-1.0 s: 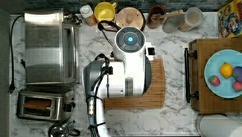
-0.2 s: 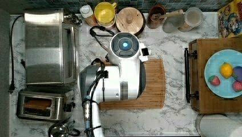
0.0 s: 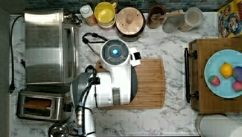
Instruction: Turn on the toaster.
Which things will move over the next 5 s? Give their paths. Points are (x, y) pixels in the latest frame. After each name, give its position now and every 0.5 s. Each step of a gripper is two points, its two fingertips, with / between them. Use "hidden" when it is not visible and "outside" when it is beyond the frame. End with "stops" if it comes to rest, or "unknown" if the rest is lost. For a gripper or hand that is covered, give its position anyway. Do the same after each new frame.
brown bread slice: (38, 104) (38, 104) (38, 104) (38, 104) (38, 104) (38, 104) (38, 104) (40, 103) (43, 102) stops
gripper: (117, 71)/(114, 69) (97, 80)/(93, 79) (84, 92)/(81, 91) (80, 108)/(76, 107) (71, 111)/(67, 111) (72, 111)/(69, 111) (73, 109)/(69, 109) (72, 108)/(69, 108) (74, 104)/(71, 105) stops

